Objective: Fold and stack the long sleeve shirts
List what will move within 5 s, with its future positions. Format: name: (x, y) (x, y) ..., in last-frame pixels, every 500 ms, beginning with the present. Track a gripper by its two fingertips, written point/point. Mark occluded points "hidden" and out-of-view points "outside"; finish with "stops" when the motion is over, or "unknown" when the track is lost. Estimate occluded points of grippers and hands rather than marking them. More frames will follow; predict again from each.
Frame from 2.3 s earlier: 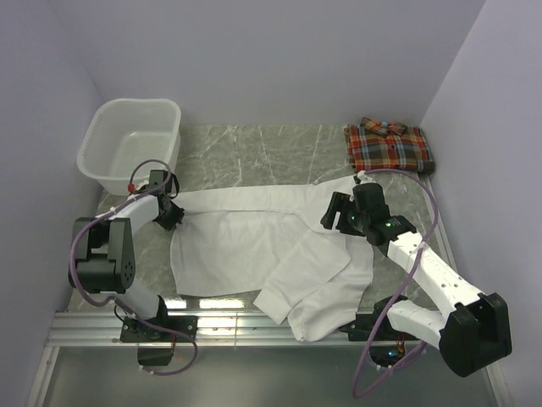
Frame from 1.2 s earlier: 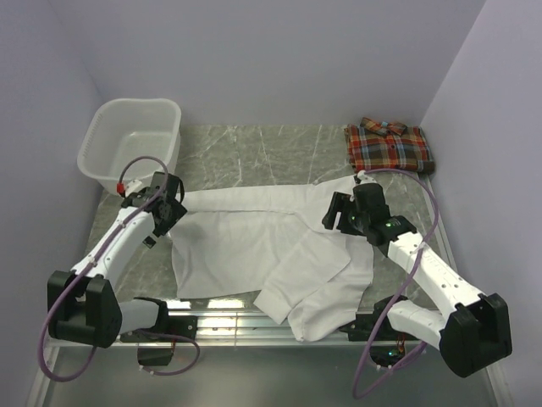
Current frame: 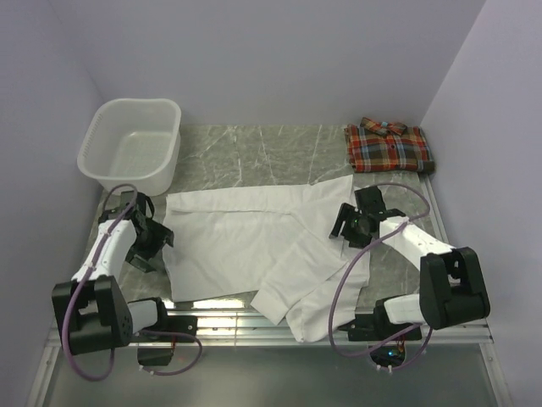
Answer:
robot's left gripper: (155, 269)/(170, 247) (169, 232)/(187, 209) (173, 222)/(189, 201) (177, 212)/(193, 193) (186, 207)/(195, 197) (185, 187)/(185, 187) (184, 219)/(185, 217) (176, 224)/(193, 205) (187, 206)/(205, 188) (187, 221)/(205, 204) (200, 245)/(220, 231)
robot's right gripper: (331, 236)/(349, 244) (339, 210)/(354, 221) (339, 215)/(345, 221) (352, 218)/(352, 218) (355, 215)/(355, 215) (360, 208)/(360, 208) (361, 219)/(361, 219) (363, 215)/(372, 225) (352, 185)/(362, 195) (355, 191)/(364, 199) (358, 190)/(358, 190)

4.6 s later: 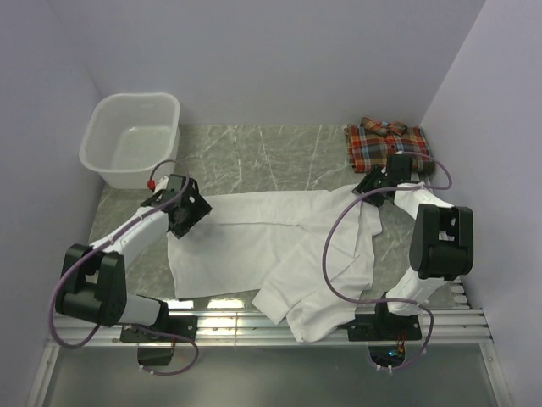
robot's left gripper: (189, 229)/(207, 212) (200, 249)/(221, 236) (201, 248)/(222, 236) (203, 228)/(225, 214) (211, 204)/(228, 192) (191, 206)/(205, 192) (188, 208)/(205, 192) (213, 194)/(241, 187) (258, 277)/(281, 297) (265, 291)/(281, 311) (264, 269)/(283, 284)
robot's right gripper: (354, 191)/(363, 198) (359, 186)/(359, 186) (358, 177)/(358, 177) (344, 153)/(358, 164) (266, 181)/(276, 189) (296, 179)/(303, 189) (345, 169)/(353, 182) (344, 161)/(362, 173) (350, 198)/(371, 209) (345, 207)/(363, 216) (323, 229)/(338, 235)

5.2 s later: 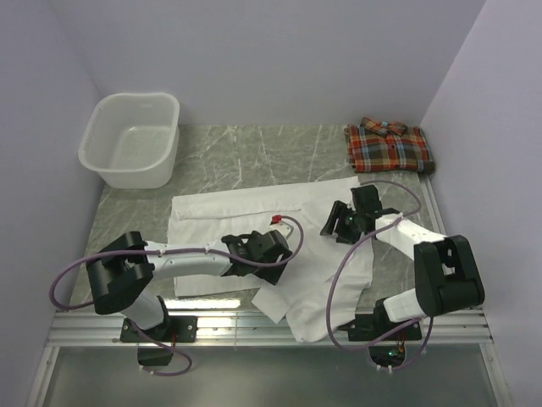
white long sleeve shirt: (279, 247) (276, 234) stops
robot's left gripper: (257, 262)/(277, 274) (253, 238)/(274, 246) (267, 262)/(287, 280) (264, 277)/(278, 294) (272, 285)/(275, 288) (288, 279)/(288, 279) (307, 283)/(307, 283) (308, 235)/(308, 235) (265, 179)/(265, 179) (239, 192)/(239, 192) (228, 189)/(228, 189)
robot's right gripper: (321, 233)/(336, 239) (316, 218)/(330, 225) (324, 208)/(343, 215) (330, 208)/(353, 215) (331, 208)/(354, 216) (338, 205)/(361, 213) (351, 195)/(374, 204) (351, 195)/(374, 205) (346, 202)/(369, 211) (336, 207)/(357, 214) (331, 205)/(352, 212)

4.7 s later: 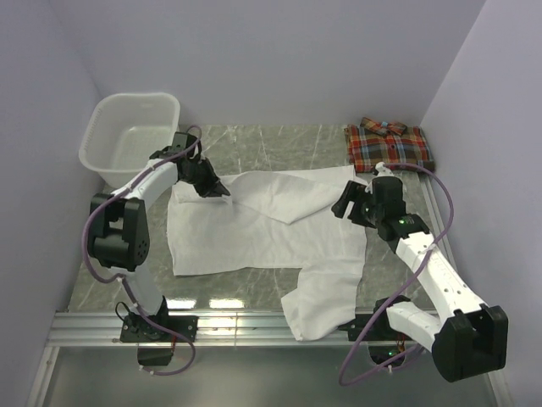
white long sleeve shirt: (275, 231) (275, 230) (275, 231) (275, 231) (275, 231) (276, 231) (282, 233) (287, 237) stops
robot's left gripper: (229, 195)/(229, 195) (228, 183)/(228, 183) (207, 195)/(216, 186) (193, 195)/(209, 185) (193, 191)/(204, 184) (182, 198)/(192, 190) (176, 204)/(188, 193) (188, 197)/(200, 187) (197, 209)/(210, 201) (207, 205)/(212, 202) (207, 207)/(213, 203)
robot's right gripper: (333, 208)/(355, 214) (330, 207)/(351, 213) (328, 210)/(349, 216) (327, 212)/(347, 218) (322, 213)/(341, 218) (308, 211)/(324, 218) (321, 216)/(335, 228) (329, 221)/(346, 231) stops

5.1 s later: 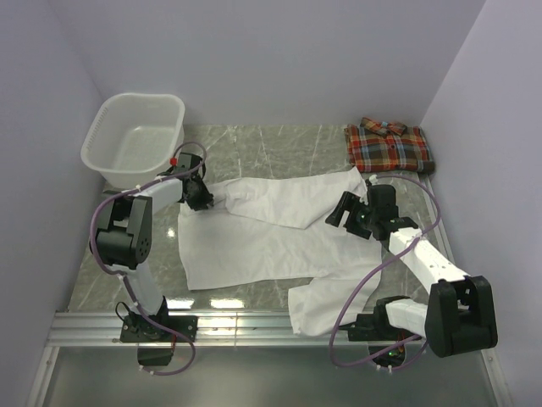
robot's left gripper: (208, 207)/(212, 204) (210, 198)/(210, 198) (203, 200)/(216, 193) (204, 202)/(219, 195) (207, 199)/(211, 197) (206, 200)/(213, 197) (181, 196)/(201, 185) (178, 216)/(197, 205) (179, 214)/(198, 202) (180, 214)/(199, 202) (188, 204)/(205, 191)
robot's right gripper: (326, 220)/(346, 228) (327, 220)/(346, 228) (327, 220)/(346, 228) (327, 223)/(346, 230) (326, 223)/(345, 229) (312, 227)/(332, 228) (245, 210)/(261, 200) (229, 214)/(239, 206) (234, 210)/(241, 205) (238, 206)/(238, 206) (232, 199)/(232, 199)

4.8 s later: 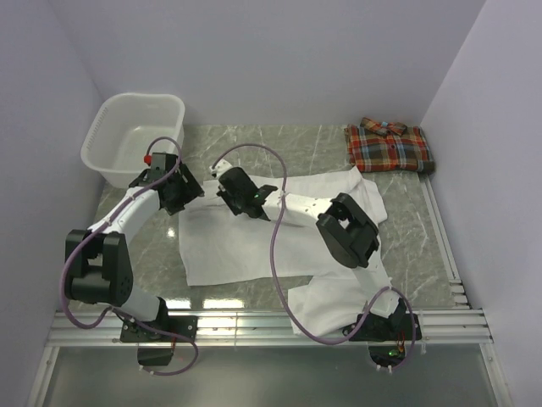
robot's left gripper: (185, 207)/(202, 195) (192, 207)/(207, 192) (192, 212)/(206, 199) (187, 212)/(202, 199) (192, 197)/(208, 188) (203, 208)/(217, 198) (198, 212)/(211, 203) (197, 212)/(209, 202) (193, 210)/(206, 199) (190, 208)/(203, 198) (190, 206)/(203, 196)
robot's right gripper: (234, 202)/(234, 202) (234, 198)/(234, 198) (232, 207)/(232, 207) (224, 216)/(233, 209) (251, 198)/(264, 195) (290, 212)/(300, 218) (312, 196)/(321, 203) (333, 179)/(340, 188) (354, 172)/(360, 183) (359, 186)/(365, 197) (370, 182)/(376, 192)

